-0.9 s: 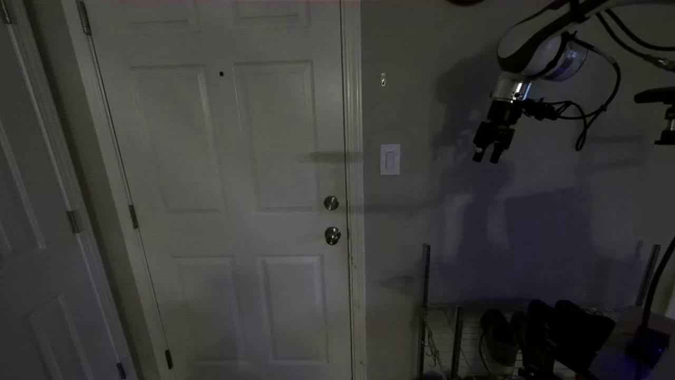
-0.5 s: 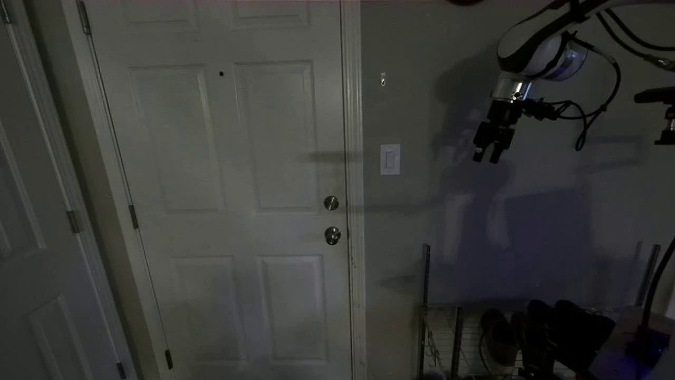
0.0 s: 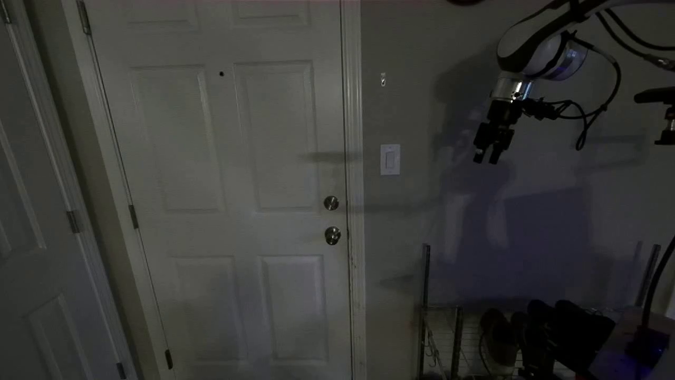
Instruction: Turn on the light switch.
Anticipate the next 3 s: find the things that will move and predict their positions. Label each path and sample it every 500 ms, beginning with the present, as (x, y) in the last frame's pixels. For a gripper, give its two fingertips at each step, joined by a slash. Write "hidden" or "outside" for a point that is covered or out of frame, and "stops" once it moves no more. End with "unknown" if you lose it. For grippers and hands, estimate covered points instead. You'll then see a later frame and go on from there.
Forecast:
black robot gripper: (477, 161)/(493, 164) (479, 177)/(487, 178) (454, 184)/(459, 185) (426, 190)/(431, 192) (401, 194)/(403, 196) (393, 182)/(396, 184) (387, 171)/(390, 173)

